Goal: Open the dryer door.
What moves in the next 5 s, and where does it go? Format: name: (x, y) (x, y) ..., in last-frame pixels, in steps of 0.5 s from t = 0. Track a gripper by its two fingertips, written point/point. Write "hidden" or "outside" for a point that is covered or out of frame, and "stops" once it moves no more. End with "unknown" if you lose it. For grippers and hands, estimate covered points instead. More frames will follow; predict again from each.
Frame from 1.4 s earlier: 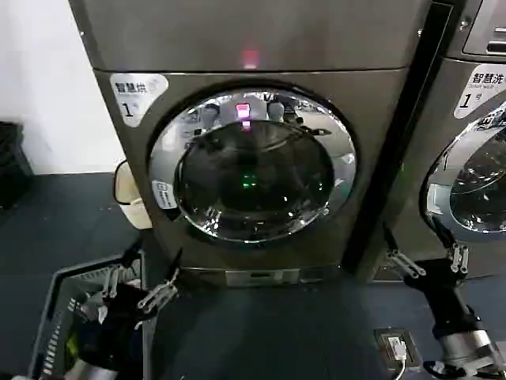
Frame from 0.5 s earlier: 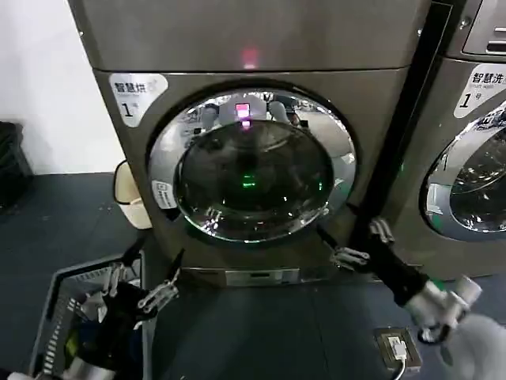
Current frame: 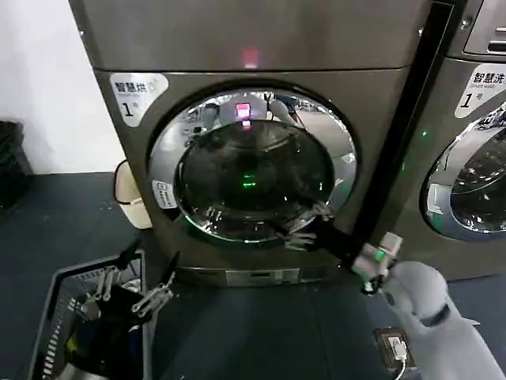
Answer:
round dryer door with glass window and chrome rim: (252, 165) (252, 165) (252, 165) (252, 165) (252, 165) (252, 165) (252, 165) (251, 166) (249, 171) (249, 181) (250, 191)
left gripper: (138, 238)/(179, 251) (138, 239)/(179, 252) (138, 239)/(179, 253) (138, 240)/(179, 253) (138, 239)/(179, 252) (138, 238)/(178, 251) (134, 236)/(175, 248) (111, 227)/(154, 238) (91, 217)/(132, 227) (85, 213)/(123, 222) (84, 214)/(119, 222)
right gripper: (266, 221)/(294, 196) (238, 221)/(266, 195) (210, 222)/(238, 195) (186, 222)/(213, 193) (174, 217)/(201, 191) (161, 213)/(189, 188) (152, 212)/(179, 188) (149, 218)/(176, 193) (148, 232)/(173, 201) (157, 260)/(176, 222) (171, 295)/(182, 248)

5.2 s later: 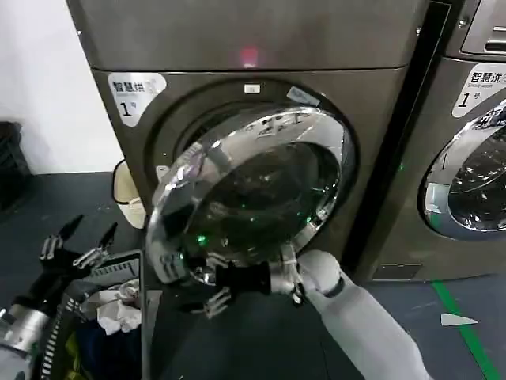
round dryer door with glass window and chrome rim: (250, 196) (257, 209) (264, 222) (270, 228) (276, 232) (319, 249) (404, 256) (435, 249) (452, 234) (452, 223) (452, 212)
left gripper: (83, 215)/(117, 222) (111, 211)/(143, 222) (140, 208)/(169, 222) (179, 217)/(203, 238) (221, 228)/(239, 258) (273, 242)/(293, 278) (332, 256)/(350, 293) (381, 254)/(402, 291) (411, 239)/(435, 274) (418, 227)/(444, 260) (425, 215)/(453, 245)
right gripper: (177, 309)/(185, 258) (206, 338)/(208, 282) (235, 367)/(231, 306) (297, 332)/(298, 283) (366, 282)/(377, 247) (486, 277)/(485, 242) outside outside outside outside outside

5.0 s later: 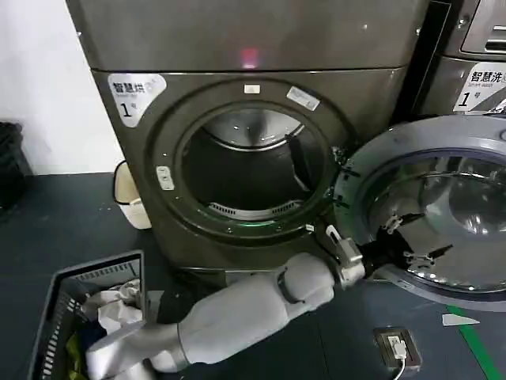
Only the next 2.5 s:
left gripper: (425, 215)/(453, 245) (383, 222)/(406, 257) (341, 229)/(358, 268) (240, 253)/(250, 288) (149, 273)/(148, 306) (111, 287)/(103, 321)

